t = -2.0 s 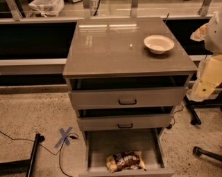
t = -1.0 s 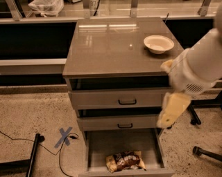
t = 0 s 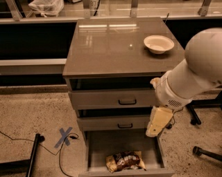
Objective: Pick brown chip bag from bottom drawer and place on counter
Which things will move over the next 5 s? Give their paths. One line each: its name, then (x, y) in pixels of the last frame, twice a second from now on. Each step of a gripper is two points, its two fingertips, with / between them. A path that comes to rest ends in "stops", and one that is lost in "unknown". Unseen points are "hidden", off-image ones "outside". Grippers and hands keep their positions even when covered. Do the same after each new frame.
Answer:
robot gripper: (151, 82)/(148, 135) (143, 110)/(142, 159) (139, 122)/(138, 168) (136, 123)/(137, 168) (131, 127)/(134, 168) (131, 134)/(135, 169) (131, 134)/(135, 169) (130, 138)/(134, 170) (130, 142)/(134, 172) (128, 147)/(130, 170) (126, 151)/(123, 167)

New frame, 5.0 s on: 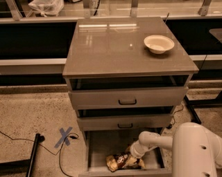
brown chip bag: (125, 161) (125, 160) (125, 157) (125, 153) (128, 148) (151, 136) (184, 127) (176, 122) (168, 116) (135, 101) (122, 85)
robot gripper: (126, 151)/(123, 167) (124, 155)/(124, 160) (125, 152)/(126, 156) (128, 148)/(129, 153) (134, 142)/(135, 148) (160, 131)/(161, 136) (198, 117)/(199, 123) (189, 112)/(191, 118) (181, 107)/(182, 113) (140, 92)/(142, 98) (124, 76)/(127, 81)

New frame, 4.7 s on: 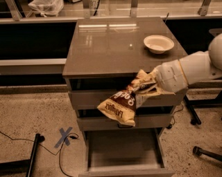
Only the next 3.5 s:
brown chip bag: (130, 97) (117, 79) (110, 64) (106, 50) (104, 46) (103, 48) stops
robot gripper: (135, 90)/(137, 95) (118, 69)/(121, 75) (110, 53)/(113, 59) (105, 39)/(108, 45) (104, 36)/(106, 41) (102, 37)/(105, 43) (101, 28)/(107, 51) (102, 10)/(114, 57)

